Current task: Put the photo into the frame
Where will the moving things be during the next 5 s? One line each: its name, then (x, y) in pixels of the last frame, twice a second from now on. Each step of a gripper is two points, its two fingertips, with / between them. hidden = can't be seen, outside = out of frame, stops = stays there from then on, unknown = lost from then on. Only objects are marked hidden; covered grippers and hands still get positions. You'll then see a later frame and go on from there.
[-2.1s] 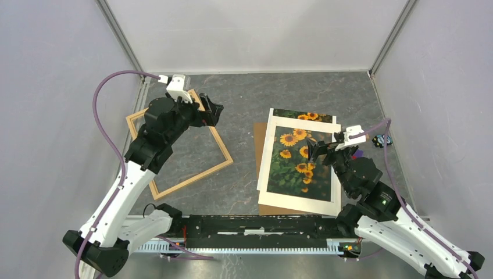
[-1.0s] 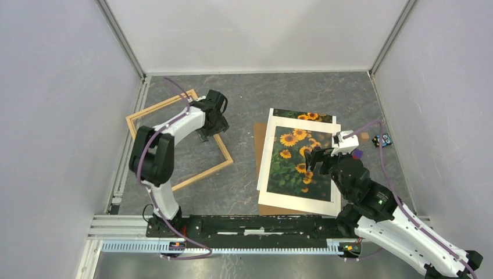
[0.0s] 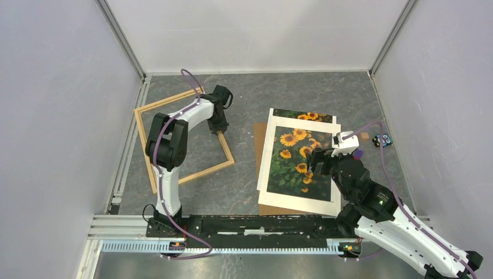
wooden picture frame: (182, 138) (192, 139) stops
white mat border: (303, 165) (303, 165) (303, 165) (303, 165) (301, 164) (299, 164) (298, 163) (296, 163) (296, 163) (293, 163) (292, 163)
robot's left gripper: (219, 134)/(223, 133) (229, 145)/(233, 144) (229, 143)/(248, 139) (246, 178)/(263, 179) (250, 186)/(266, 185) (252, 189)/(269, 187) (252, 189)/(269, 186) (254, 188)/(269, 184) (250, 186)/(266, 182) (248, 190)/(265, 185) (248, 190)/(263, 185)
robot's right gripper: (306, 152)/(330, 149) (301, 152)/(325, 149) (294, 157)/(316, 151) (311, 159)/(332, 160) (317, 165)/(338, 169) (316, 164)/(336, 167) (314, 168)/(334, 171) (312, 164)/(332, 167) (312, 164)/(331, 167) (309, 168)/(328, 171) (308, 168)/(327, 171)

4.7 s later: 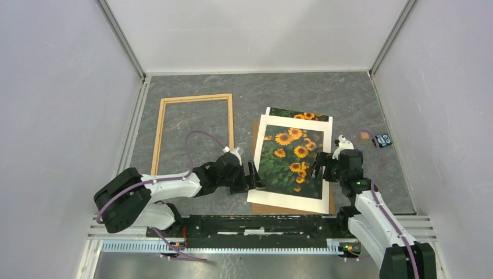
robot's left gripper: (248, 190)/(265, 186) (252, 186)/(266, 181) (246, 182)/(264, 178) (250, 184)/(267, 180) (257, 175)/(271, 170) (255, 174)/(266, 167) (255, 176)/(268, 170) (250, 178)/(266, 172) (250, 176)/(267, 170) (250, 176)/(268, 170) (252, 147)/(269, 141)

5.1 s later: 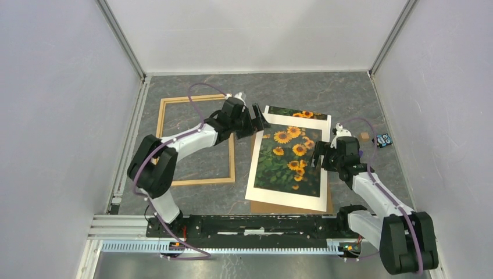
clear plastic sheet: (290, 156) (290, 156) (290, 156) (290, 156) (290, 155) (290, 154) (290, 154) (288, 153) (263, 161) (247, 167) (244, 168)
robot's left gripper: (253, 133)/(270, 126) (260, 112)/(277, 106) (257, 118)/(274, 113) (259, 117)/(275, 111) (263, 114)/(273, 105) (268, 112)/(274, 106) (268, 115)/(272, 112) (267, 112)/(267, 112) (238, 114)/(238, 114) (209, 130)/(210, 130) (194, 143)/(214, 137)
robot's right gripper: (310, 159)/(329, 162) (308, 149)/(324, 152) (307, 150)/(323, 153) (307, 148)/(323, 151) (307, 147)/(323, 149) (307, 147)/(323, 149) (307, 147)/(323, 149) (308, 153)/(326, 153) (298, 152)/(315, 150) (286, 156)/(301, 153) (277, 163)/(290, 162)

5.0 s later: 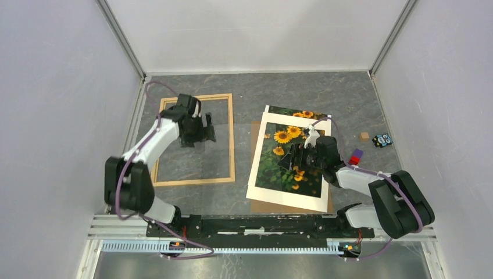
wooden picture frame: (194, 139) (194, 139) (196, 139) (196, 139) (196, 139) (201, 140) stops
white mat border: (292, 160) (292, 160) (292, 160) (292, 160) (297, 157) (305, 155) (309, 154) (309, 154) (308, 154) (300, 148) (297, 146)
clear plastic sheet: (244, 168) (244, 168) (245, 169) (245, 169) (258, 164) (269, 161) (275, 160) (275, 160) (273, 159) (251, 158) (239, 157)
robot's left gripper: (194, 146)/(215, 141) (196, 178)/(213, 167) (197, 178)/(213, 165) (198, 176)/(214, 162) (225, 168)/(240, 156) (237, 168)/(251, 156) (233, 167)/(248, 156) (236, 164)/(244, 156) (242, 160)/(242, 160) (215, 147)/(215, 147) (201, 159)/(208, 155)
robot's right gripper: (278, 163)/(290, 162) (278, 166)/(290, 165) (277, 167)/(289, 166) (277, 167)/(289, 166) (283, 158)/(297, 157) (292, 155)/(306, 154) (297, 155)/(313, 155) (297, 155)/(313, 155) (297, 155)/(312, 154) (288, 160)/(302, 158) (275, 162)/(287, 161)

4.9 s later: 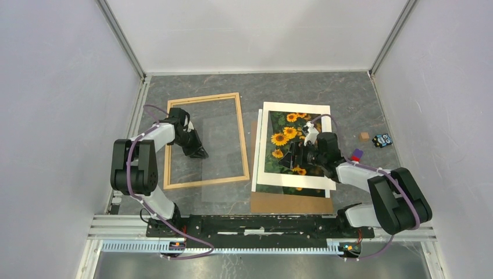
clear plastic sheet: (239, 157) (239, 157) (239, 157) (240, 157) (245, 154) (248, 150) (240, 147) (225, 143) (219, 140) stops
robot's left gripper: (205, 157)/(208, 156) (196, 158)/(206, 153) (198, 165)/(213, 154) (198, 190)/(213, 174) (211, 187)/(221, 176) (219, 175)/(222, 172) (211, 163)/(211, 163) (199, 166)/(199, 166) stops
robot's right gripper: (278, 162)/(290, 161) (273, 163)/(283, 164) (272, 165)/(281, 166) (272, 166)/(282, 167) (272, 166)/(282, 166) (272, 166)/(282, 166) (274, 166)/(286, 166) (266, 166)/(275, 168) (257, 159)/(264, 162) (252, 153)/(259, 156) (249, 148)/(253, 150)

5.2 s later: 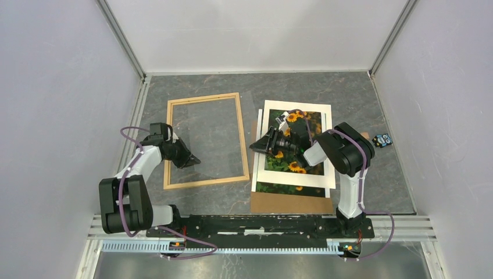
clear plastic sheet: (220, 138) (225, 136) (223, 133) (219, 130) (213, 130) (202, 130) (199, 125) (193, 124) (187, 122) (187, 125) (196, 134)
robot's left gripper: (200, 162)/(200, 162) (201, 160)/(205, 155) (187, 154)/(201, 142) (168, 140)/(182, 125) (162, 155)/(171, 137) (168, 155)/(174, 136) (165, 149)/(172, 130) (138, 129)/(146, 108) (144, 116)/(153, 97) (150, 114)/(160, 96) (155, 120)/(166, 102)
robot's right gripper: (249, 147)/(252, 149) (253, 150)/(253, 150) (254, 147)/(254, 147) (248, 140)/(248, 140) (231, 132)/(231, 132) (212, 119)/(212, 119) (209, 117)/(209, 117) (203, 115)/(203, 115) (192, 106)/(192, 106) (199, 126)/(199, 126) (215, 141)/(215, 141)

